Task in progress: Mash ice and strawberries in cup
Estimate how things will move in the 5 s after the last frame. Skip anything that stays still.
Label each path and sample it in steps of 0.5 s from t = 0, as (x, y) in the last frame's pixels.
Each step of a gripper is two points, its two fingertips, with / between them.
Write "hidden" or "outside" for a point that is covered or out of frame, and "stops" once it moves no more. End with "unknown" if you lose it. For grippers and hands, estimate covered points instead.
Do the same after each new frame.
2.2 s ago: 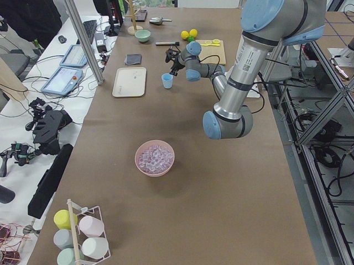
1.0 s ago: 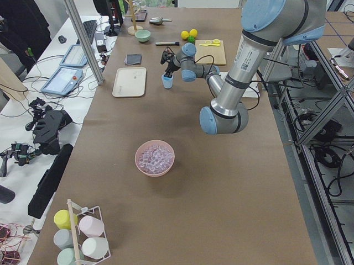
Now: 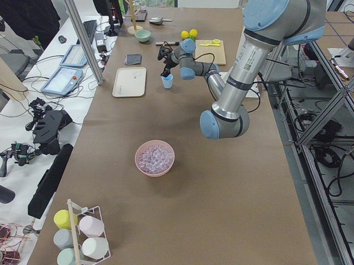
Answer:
red strawberry: hidden hidden (168, 52) (168, 52) (168, 52) (168, 52) (168, 52) (168, 52) (165, 50) (165, 59) (165, 68)
robot's left gripper: (159, 76)/(161, 64) (138, 87)/(142, 74) (130, 101)/(134, 88) (129, 105)/(133, 92) (129, 104)/(133, 91) (129, 103)/(133, 90) (129, 103)/(133, 90) (129, 102)/(133, 89) (129, 101)/(133, 88) (129, 103)/(133, 89) (128, 104)/(132, 91)
robot's right gripper: outside (159, 6)/(155, 1) (157, 25)/(154, 21) (159, 43)/(157, 38) (165, 49)/(163, 44) (170, 54)/(167, 49) (170, 55)/(168, 51) (169, 55)/(168, 53) (164, 51)/(163, 49) (163, 58)/(162, 56) (167, 71)/(165, 69)

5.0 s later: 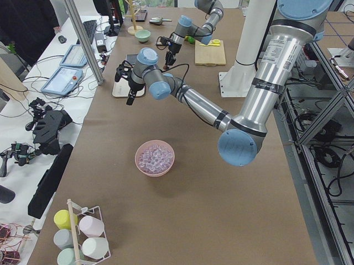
robot's left gripper: (128, 104)/(132, 91) (128, 105)/(132, 92) (128, 104)/(132, 91) (127, 102)/(132, 89) (125, 99)/(130, 86) (125, 101)/(130, 88) stops
robot's right gripper: (167, 70)/(165, 68) (166, 75)/(165, 73) (168, 77)/(166, 73) (165, 69)/(163, 64) (157, 45)/(158, 39) (159, 34)/(160, 28) (158, 41)/(158, 35) (160, 45)/(160, 39) stops

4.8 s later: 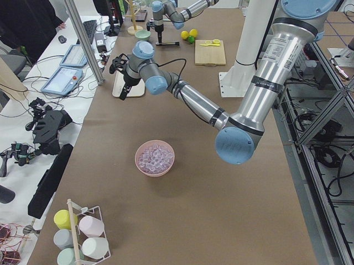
metal muddler with black tip: (167, 44) (167, 43) (166, 41) (163, 37) (160, 34) (159, 36) (159, 41) (159, 47) (161, 56) (160, 55) (157, 50)
robot's left gripper: (122, 99)/(129, 87) (123, 99)/(130, 87) (122, 99)/(129, 86) (116, 102)/(123, 90) (115, 130)/(120, 115) (123, 158)/(124, 141) (127, 169)/(124, 152) (129, 172)/(124, 154) (131, 173)/(125, 156) (132, 177)/(125, 160) (131, 180)/(124, 163)
robot's right gripper: (161, 47)/(161, 41) (161, 46)/(161, 44) (159, 44)/(159, 42) (155, 39)/(155, 37) (152, 34)/(151, 32) (152, 34)/(150, 33) (150, 39)/(148, 37) (153, 43)/(151, 42) (158, 53)/(156, 52) (155, 48)/(153, 47) (153, 42)/(151, 41)

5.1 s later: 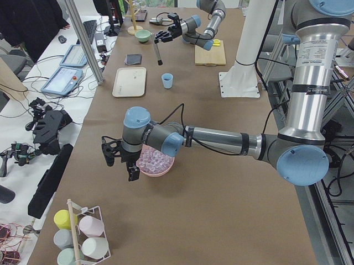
metal muddler with black tip: (157, 49) (161, 54) (164, 59) (165, 63) (166, 64) (166, 65) (166, 66) (166, 67) (165, 67) (164, 68) (160, 61)
robot's right gripper: (154, 42)/(152, 41) (160, 49)/(158, 47) (162, 53)/(160, 51) (163, 57)/(161, 55) (165, 61)/(163, 59) (165, 64)/(163, 62) (164, 60)/(162, 58) (161, 55)/(159, 53) (160, 57)/(158, 55) (162, 62)/(160, 60) (160, 59)/(159, 57)

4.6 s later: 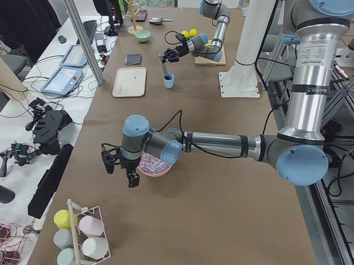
metal muddler with black tip: (164, 68) (159, 60) (154, 52) (151, 44) (148, 36) (149, 31) (157, 34) (163, 37) (165, 40) (167, 42) (167, 43)
robot's left gripper: (131, 186)/(124, 169) (130, 186)/(124, 169) (129, 183)/(123, 166) (123, 179)/(122, 161) (120, 177)/(122, 159) (117, 174)/(122, 156) (117, 171)/(122, 154) (117, 169)/(123, 152) (118, 168)/(124, 151) (117, 166)/(123, 149) (116, 165)/(123, 149)
robot's right gripper: (162, 63)/(160, 60) (160, 58)/(158, 56) (155, 46)/(153, 44) (139, 39)/(138, 36) (133, 32)/(133, 30) (142, 31)/(142, 29) (150, 38)/(150, 36) (157, 40)/(157, 39) (161, 45)/(161, 43) (162, 46)/(162, 44) (159, 44)/(160, 39)

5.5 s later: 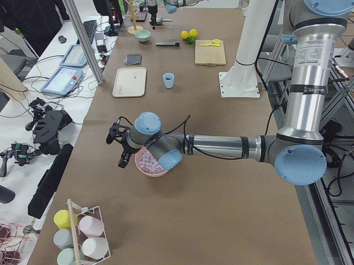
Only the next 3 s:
robot's left gripper: (121, 164)/(128, 147) (122, 165)/(128, 147) (122, 169)/(128, 151) (121, 180)/(129, 161) (128, 176)/(136, 157) (131, 181)/(139, 162) (133, 183)/(140, 164)
robot's right gripper: (154, 29)/(155, 24) (165, 10)/(164, 5) (175, 3)/outside stops

